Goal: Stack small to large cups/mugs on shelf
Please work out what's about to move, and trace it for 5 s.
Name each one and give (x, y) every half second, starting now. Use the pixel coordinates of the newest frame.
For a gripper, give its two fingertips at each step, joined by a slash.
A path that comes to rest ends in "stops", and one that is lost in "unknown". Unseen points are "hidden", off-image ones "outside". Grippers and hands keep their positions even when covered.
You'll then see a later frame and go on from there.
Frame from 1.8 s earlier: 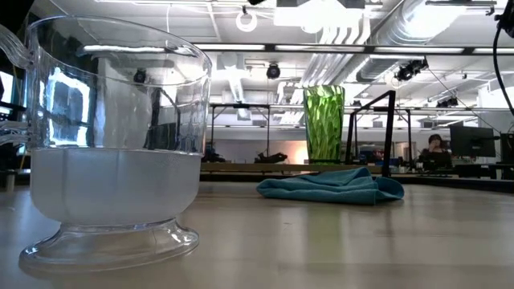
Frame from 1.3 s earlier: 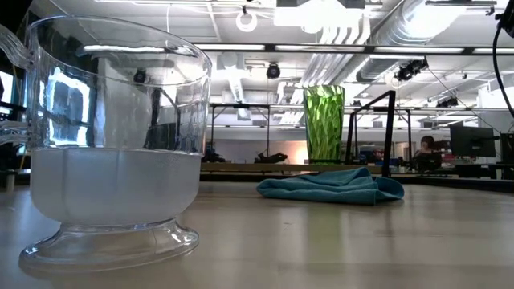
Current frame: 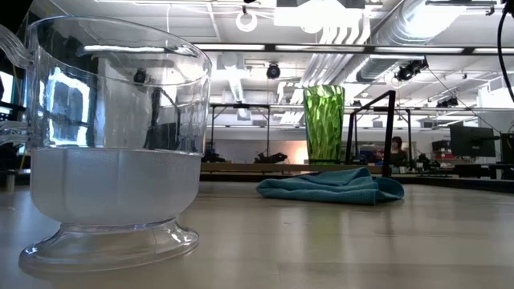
orange plastic cup: hidden hidden hidden (500, 128) (502, 127) (505, 127) (510, 125) stops
robot's left gripper: (281, 16)/(281, 8) (267, 24)/(267, 18) (261, 16)/(261, 10) (255, 19)/(255, 13) (254, 20)/(254, 14) (254, 20)/(254, 14) (254, 20)/(254, 14) (258, 19)/(257, 13) (272, 11)/(272, 4) (326, 3)/outside (385, 7)/outside
robot's right gripper: outside outside (511, 125)/(511, 125) (480, 128)/(480, 128) (482, 124)/(481, 125) (489, 113)/(476, 124) (491, 94)/(477, 107) (476, 60)/(463, 75) outside outside outside

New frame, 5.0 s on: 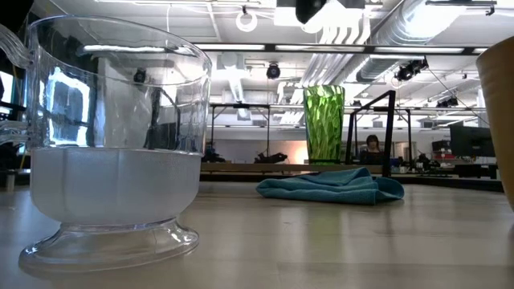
orange plastic cup: (512, 123) (512, 123) (512, 123) (512, 123) (512, 123) (512, 123) (512, 114) (512, 100) stops
robot's left gripper: (385, 7)/outside (411, 47)/(420, 33) (433, 57)/(444, 42) (444, 65)/(455, 51) (446, 89)/(457, 76) (444, 94)/(456, 81) (442, 97)/(454, 85) (440, 99)/(452, 87) (400, 132)/(411, 123) (362, 157)/(371, 151) (299, 149)/(304, 145)

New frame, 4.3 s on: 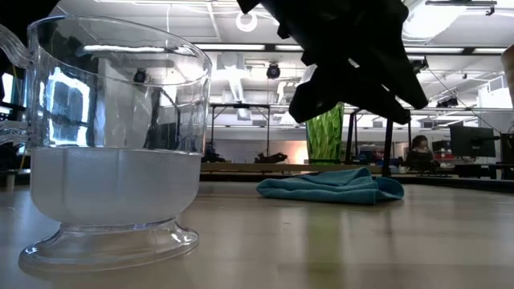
orange plastic cup: (512, 96) (512, 96) (512, 96) (512, 96) (510, 112) (492, 121) (459, 120) (393, 120) (341, 124) stops
robot's left gripper: (376, 149)/(386, 141) (332, 160)/(340, 154) (285, 112)/(290, 108) (267, 67)/(271, 62) (257, 69)/(260, 64) (241, 59)/(244, 55) (226, 47)/(229, 42) (207, 37)/(209, 33) (213, 22)/(215, 17) (229, 67)/(232, 61) (268, 59)/(274, 50)
robot's right gripper: outside outside outside outside outside (482, 152)/(466, 158) (464, 173)/(447, 178) (402, 160)/(392, 166) (376, 155)/(369, 160) (375, 83)/(369, 91) outside

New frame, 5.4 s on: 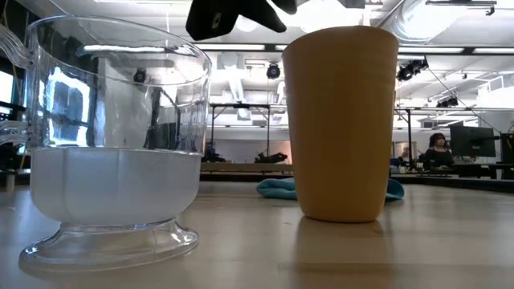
orange plastic cup: (341, 124) (341, 124) (322, 124) stops
robot's left gripper: (276, 59)/(284, 50) (283, 86)/(292, 77) (291, 107)/(301, 99) (300, 110)/(309, 102) (309, 82)/(318, 74) (272, 95)/(279, 88) (265, 98)/(278, 84) (251, 102)/(277, 78) (269, 94)/(289, 75) (274, 112)/(295, 94) (273, 118)/(291, 105)

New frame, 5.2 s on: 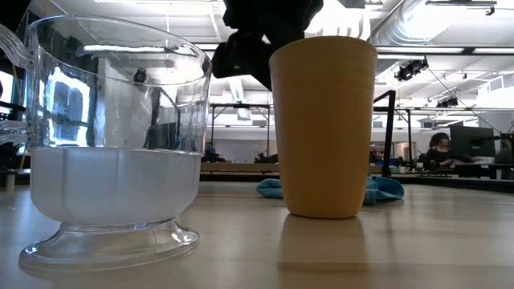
orange plastic cup: (323, 126) (314, 123) (298, 103) (282, 83) (273, 85) (268, 101) (266, 114) (267, 122) (267, 128) stops
robot's left gripper: (275, 117)/(288, 107) (279, 113)/(281, 112) (263, 117)/(263, 116) (265, 75)/(265, 75) (259, 76)/(259, 76) (253, 90)/(253, 90) (256, 92)/(256, 92) (256, 97)/(256, 97) (252, 108)/(252, 108) stops
robot's right gripper: outside outside outside outside outside outside outside outside/(383, 7) stops

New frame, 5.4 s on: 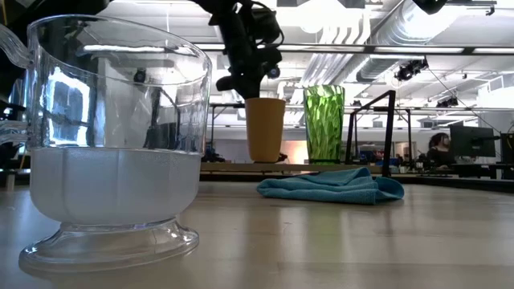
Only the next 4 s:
robot's left gripper: (251, 108)/(251, 108) (251, 111)/(251, 111) (252, 113)/(252, 113) (251, 115)/(253, 115) (251, 114)/(253, 114) (252, 114)/(254, 113) (249, 104)/(251, 103) (239, 76)/(241, 75) (223, 25)/(224, 22)

